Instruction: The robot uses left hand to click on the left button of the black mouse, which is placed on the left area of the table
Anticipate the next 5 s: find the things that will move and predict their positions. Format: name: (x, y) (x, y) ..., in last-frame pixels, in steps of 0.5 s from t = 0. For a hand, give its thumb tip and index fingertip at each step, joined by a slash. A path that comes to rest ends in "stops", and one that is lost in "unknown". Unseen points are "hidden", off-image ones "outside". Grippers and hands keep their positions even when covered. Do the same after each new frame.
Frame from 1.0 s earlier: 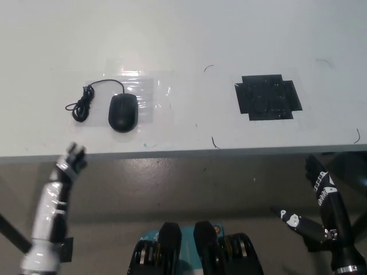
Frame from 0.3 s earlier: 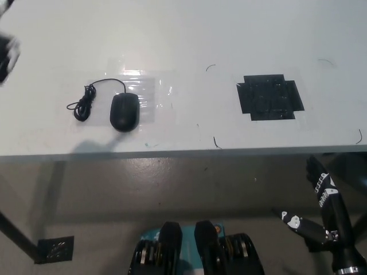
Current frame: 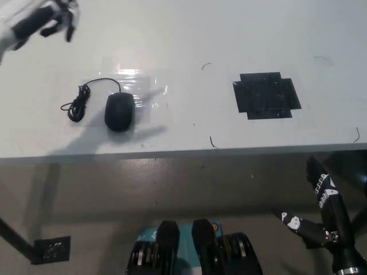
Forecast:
left robot hand: (73, 2)/(76, 13) (118, 9)/(114, 29) (118, 1)/(109, 26) (128, 8)/(114, 37) (124, 28)/(107, 56) (131, 44)/(111, 71) (139, 59)/(115, 88) (141, 67)/(115, 94) (142, 69)/(117, 89) (141, 71)/(119, 90) (138, 70)/(116, 89)
right robot hand: (274, 211)/(312, 159) (274, 211)/(311, 159) (279, 202)/(317, 149) (281, 200)/(320, 146) (281, 200)/(321, 145) (283, 198)/(321, 144) (283, 197)/(321, 144) (283, 196)/(321, 144) (284, 196)/(320, 144) (285, 195)/(319, 145) (285, 197)/(319, 148)

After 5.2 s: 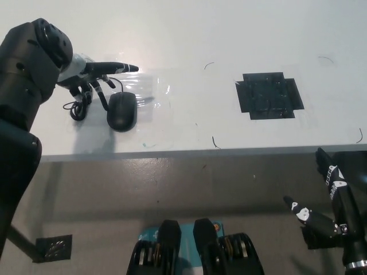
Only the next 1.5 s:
left robot hand: (137, 69)/(114, 88) (136, 72)/(112, 89) (140, 84)/(113, 103) (143, 79)/(118, 97)

